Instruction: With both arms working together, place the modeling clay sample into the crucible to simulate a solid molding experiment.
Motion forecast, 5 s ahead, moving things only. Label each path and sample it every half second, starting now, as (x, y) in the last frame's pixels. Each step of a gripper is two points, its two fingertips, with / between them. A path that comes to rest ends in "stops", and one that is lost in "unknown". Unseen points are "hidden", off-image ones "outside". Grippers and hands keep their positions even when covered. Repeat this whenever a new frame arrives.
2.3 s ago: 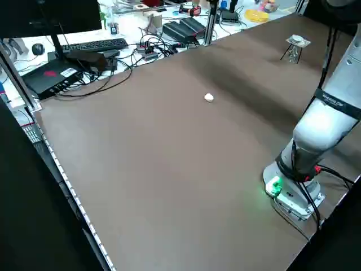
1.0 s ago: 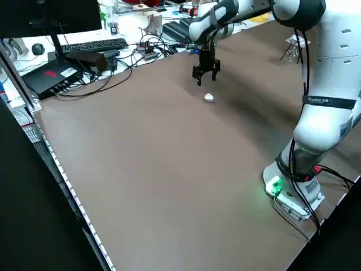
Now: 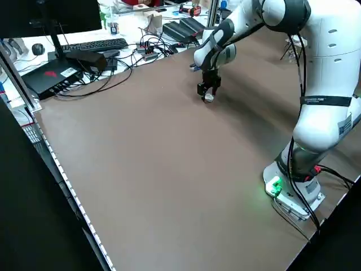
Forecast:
white modeling clay: (209, 98) (209, 98) (212, 90) (216, 79) (225, 65) (248, 47) (264, 39) (279, 31) stops
left gripper: (204, 101)/(214, 95) (205, 101)/(212, 96) (208, 93)/(214, 89) (212, 81)/(217, 77) (221, 67)/(226, 63) (244, 51)/(248, 46) (260, 43)/(264, 38) (275, 36)/(279, 30) stops

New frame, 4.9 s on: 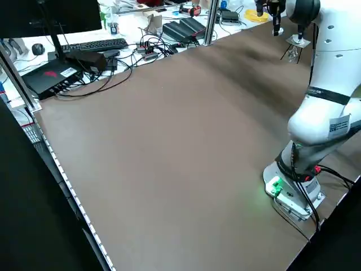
white crucible: (297, 38) (293, 40) (289, 41) (286, 45) (283, 41) (282, 38) (282, 37) (282, 36) (282, 36) (282, 35) (284, 33)
right gripper: (300, 38)/(301, 40) (296, 40)/(298, 41) (292, 42)/(294, 42) (288, 45)/(290, 46) (286, 42)/(288, 42) (285, 39)/(287, 39) (285, 38)/(287, 38) (285, 37)/(287, 38) (285, 36)/(287, 37) (285, 35)/(287, 36) (287, 33)/(289, 33)

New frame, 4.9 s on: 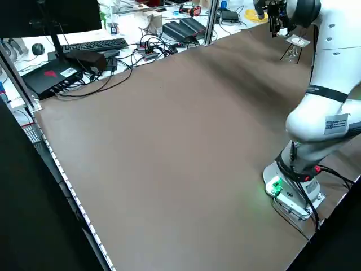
white modeling clay: (283, 32) (289, 32) (294, 33) (298, 34) (298, 36) stops
white crucible: (283, 33) (289, 34) (294, 34) (298, 35) (298, 37) stops
left gripper: (274, 37)/(285, 28) (248, 34)/(262, 27) (222, 31)/(239, 26) (201, 28)/(219, 25) (197, 24)/(215, 19) (193, 19)/(212, 14) (193, 12)/(211, 8) (195, 7)/(213, 3) outside (217, 7)/(235, 4) (217, 6)/(236, 4)
right gripper: (287, 33)/(288, 33) (292, 33)/(294, 34) (297, 34)/(299, 35) (302, 35)/(303, 36) (301, 36)/(303, 37) (300, 37)/(302, 38) (300, 37)/(302, 38) (300, 36)/(303, 37) (301, 35)/(305, 36) (301, 34)/(305, 36) outside

